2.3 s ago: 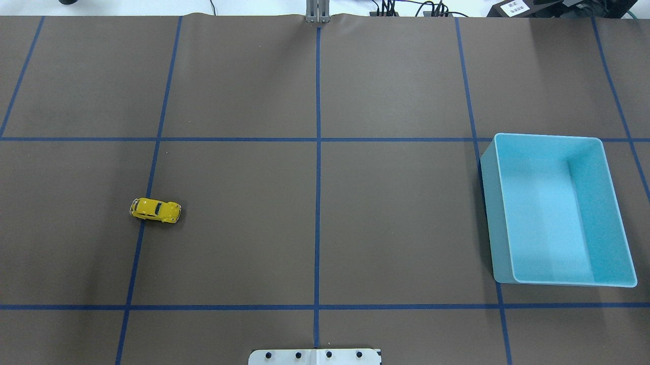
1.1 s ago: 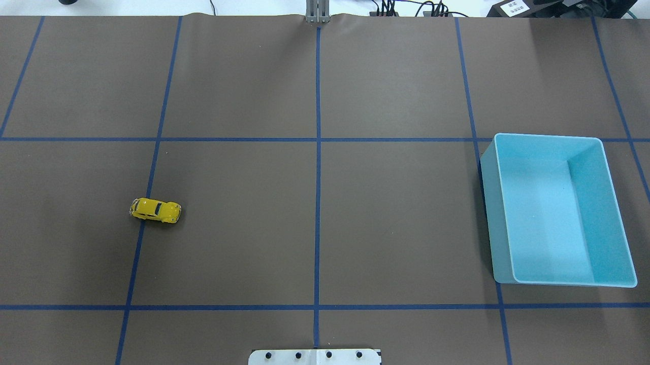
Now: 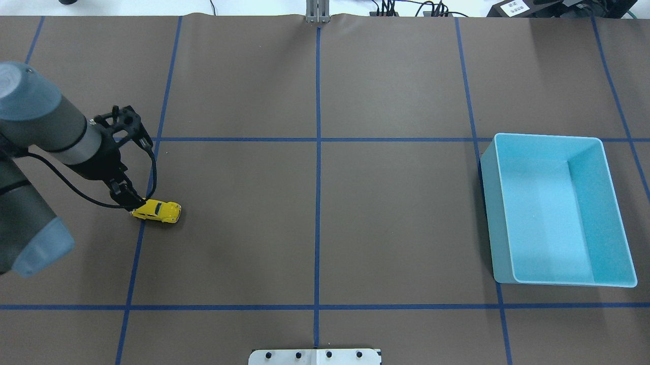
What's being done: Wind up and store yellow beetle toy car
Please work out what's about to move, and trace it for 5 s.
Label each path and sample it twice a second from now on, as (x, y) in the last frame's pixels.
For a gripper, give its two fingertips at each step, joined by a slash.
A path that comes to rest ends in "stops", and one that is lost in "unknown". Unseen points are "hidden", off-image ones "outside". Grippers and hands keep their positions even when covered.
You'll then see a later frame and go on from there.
yellow beetle toy car: (155, 210) hidden hidden hidden (155, 210) (155, 210) (155, 210) (155, 208) (150, 197) (146, 186) (142, 177)
robot's left gripper: (125, 173)/(141, 204) (162, 214)/(166, 253) (173, 205)/(163, 243) (179, 198)/(165, 234) (169, 187)/(157, 223) (169, 189)/(157, 224) (170, 192)/(159, 228) (172, 197)/(161, 231) (175, 200)/(168, 221) (168, 184)/(162, 203) (160, 167)/(156, 187)

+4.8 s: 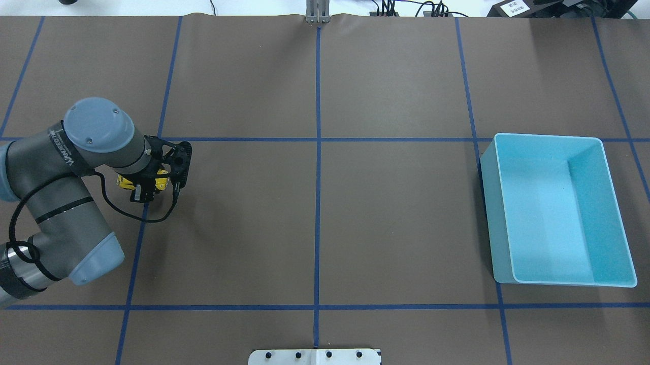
yellow beetle toy car: (143, 179) (145, 177) (152, 181) (154, 182) (154, 180) (152, 180) (149, 181) (143, 182) (138, 183) (134, 185) (131, 186)
robot's left gripper: (161, 172)/(157, 191) (165, 170)/(161, 190) (170, 176)/(166, 195) (173, 173)/(168, 192) (173, 173)/(168, 191) (171, 174)/(166, 193) (169, 175)/(164, 193) (162, 177)/(157, 195) (157, 177)/(152, 196) (153, 179)/(148, 198) (149, 181)/(144, 199)

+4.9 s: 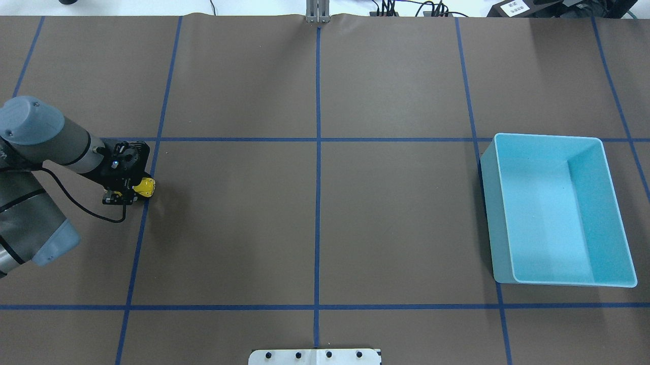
yellow beetle toy car: (131, 186) (127, 186) (124, 187) (121, 187) (116, 189) (111, 193) (138, 197) (262, 207) (378, 216) (432, 221) (449, 222)
robot's left gripper: (150, 180)/(145, 199) (146, 182)/(141, 200) (143, 182)/(138, 200) (141, 181)/(136, 199) (135, 185)/(129, 203) (129, 188)/(122, 207) (127, 179)/(116, 213) (126, 178)/(115, 212) (126, 178)/(115, 211) (124, 176)/(114, 210) (82, 150)/(77, 183)

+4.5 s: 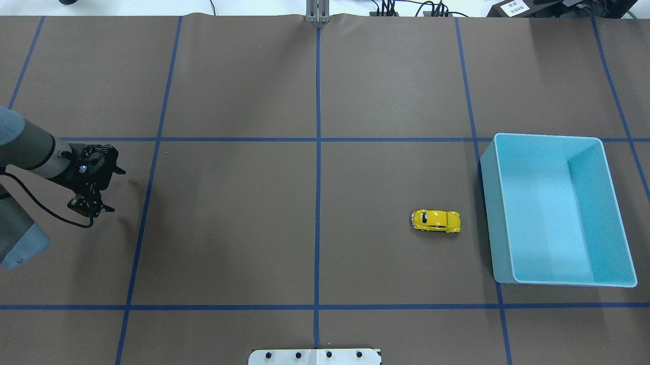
yellow beetle toy car: (436, 221) (450, 222) (463, 223) (463, 223) (463, 223) (463, 223) (463, 223) (463, 223) (463, 223) (462, 215) (461, 198)
robot's left gripper: (124, 175)/(113, 209) (77, 147)/(73, 181) outside/(12, 147) outside outside outside outside outside stops
robot's right gripper: outside outside outside (558, 181)/(584, 145) (493, 236)/(505, 191) (478, 251)/(478, 207) (469, 239)/(468, 200) (466, 237)/(465, 199) (464, 240)/(463, 203) (462, 243)/(461, 208) (456, 232)/(456, 214)

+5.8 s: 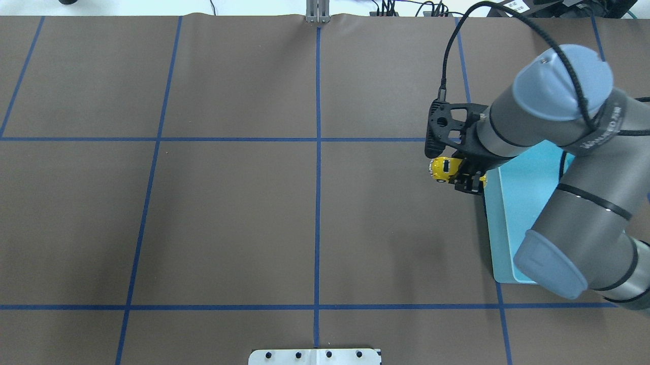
yellow beetle toy car: (458, 171) (533, 165) (550, 170) (534, 190) (538, 210) (537, 217) stops
robot's right gripper: (451, 181)/(453, 161) (531, 172)/(528, 151) (549, 181)/(546, 162) (531, 199)/(528, 181) (539, 219)/(536, 202) (542, 227)/(536, 193) (577, 187)/(581, 146) (633, 144)/outside outside outside outside

